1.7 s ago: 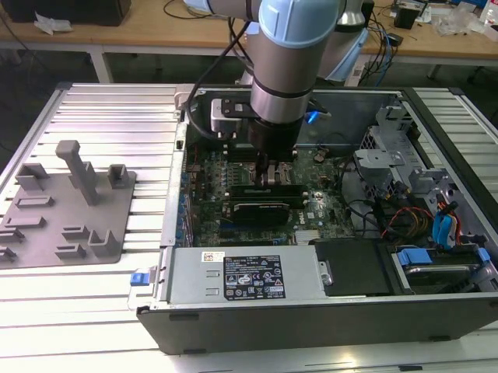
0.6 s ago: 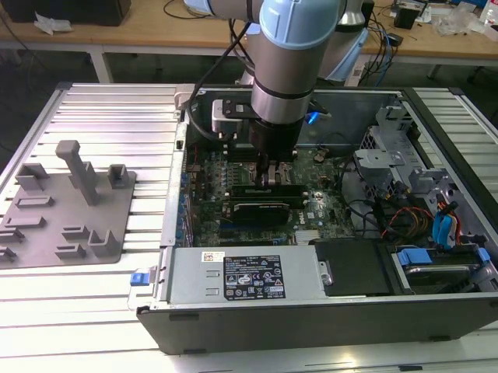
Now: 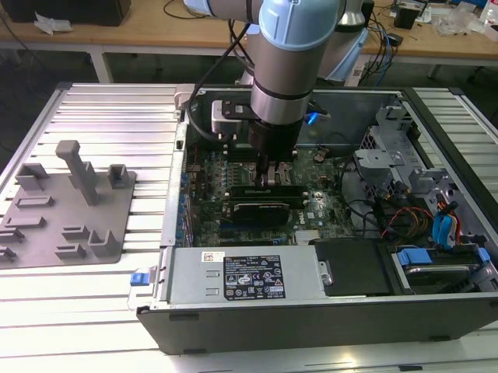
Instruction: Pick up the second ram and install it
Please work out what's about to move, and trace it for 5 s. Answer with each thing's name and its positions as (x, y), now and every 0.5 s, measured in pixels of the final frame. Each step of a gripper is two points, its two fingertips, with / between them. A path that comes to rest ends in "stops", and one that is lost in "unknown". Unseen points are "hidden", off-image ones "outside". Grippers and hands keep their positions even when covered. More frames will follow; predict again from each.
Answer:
gripper: (257, 197)/(257, 197) (257, 197)/(257, 197) (257, 198)/(257, 198) (257, 199)/(257, 199) (256, 200)/(256, 200) (256, 199)/(257, 202) (257, 192)/(258, 195) (259, 190)/(259, 193) (267, 190)/(267, 193) stops

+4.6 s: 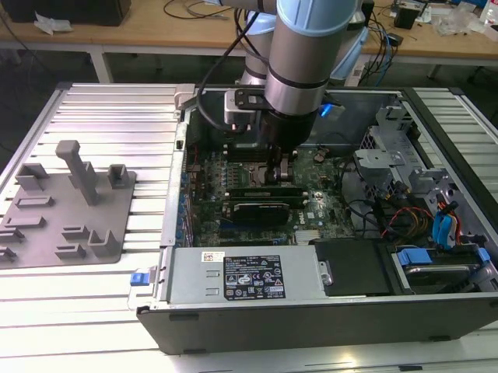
gripper: (267, 191)/(267, 191) (270, 191)/(270, 191) (274, 191)/(274, 191) (275, 191)/(275, 191) (275, 191)/(275, 191) (275, 191)/(275, 191) (286, 191)/(286, 191) (295, 192)/(295, 192) stops

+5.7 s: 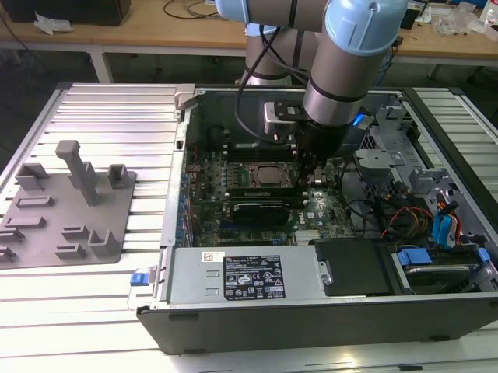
gripper: (295, 196)/(295, 196) (295, 197)/(295, 197) (295, 197)/(295, 197) (296, 193)/(296, 193) (297, 192)/(297, 192) (287, 192)/(287, 192) (269, 192)/(269, 192) (258, 193)/(258, 193) (252, 194)/(252, 194) (248, 195)/(248, 195) (248, 197)/(248, 197)

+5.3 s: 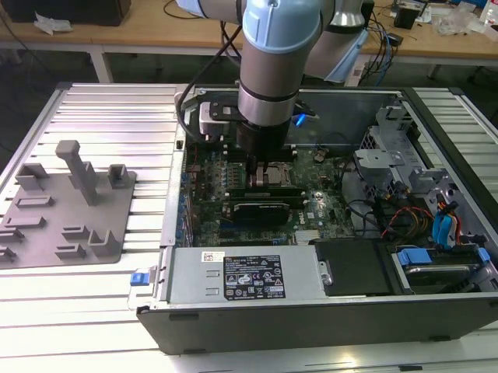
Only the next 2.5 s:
gripper: (248, 197)/(248, 197) (248, 198)/(248, 198) (249, 191)/(249, 191) (250, 191)/(250, 191) (263, 191)/(263, 191) (268, 189)/(268, 189)

